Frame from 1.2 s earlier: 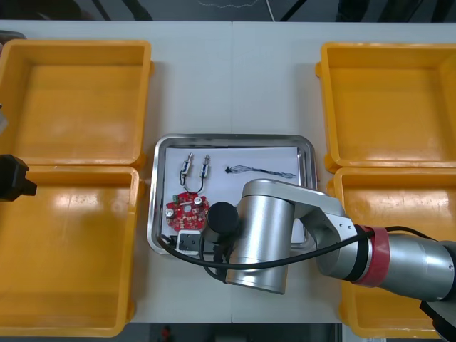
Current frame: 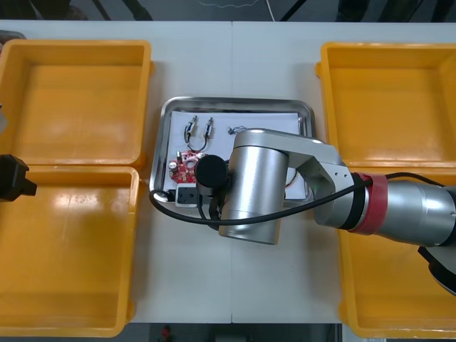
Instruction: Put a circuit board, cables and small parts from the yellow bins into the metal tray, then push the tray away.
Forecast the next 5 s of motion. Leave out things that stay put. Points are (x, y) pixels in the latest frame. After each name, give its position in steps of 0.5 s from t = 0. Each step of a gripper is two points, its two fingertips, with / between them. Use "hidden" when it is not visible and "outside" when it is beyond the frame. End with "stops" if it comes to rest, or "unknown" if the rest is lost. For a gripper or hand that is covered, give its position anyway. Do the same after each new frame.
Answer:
metal tray with electronic parts: (234, 151) (231, 136) (228, 121) (227, 105) (237, 92) (236, 85) (237, 80) stops
robot's right gripper: (229, 206)/(229, 200) (229, 189)/(230, 183) (225, 172)/(225, 166) (225, 153)/(225, 148) (231, 139)/(231, 134) (230, 132)/(230, 127) (231, 136)/(232, 115) (235, 140)/(236, 118) (240, 141)/(243, 116) (264, 143)/(278, 121) (316, 151)/(338, 137)

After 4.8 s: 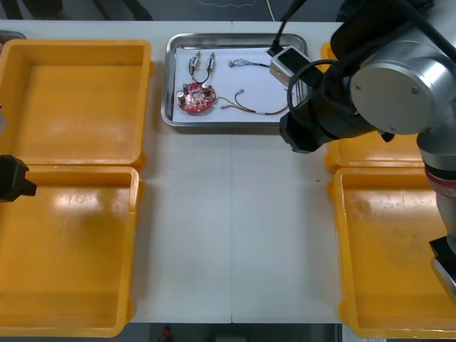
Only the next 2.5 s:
robot's right gripper: (288, 138)/(309, 123) (358, 158)/(383, 151) (423, 174)/(451, 175) (432, 194)/outside (437, 202)/outside (437, 202)/outside

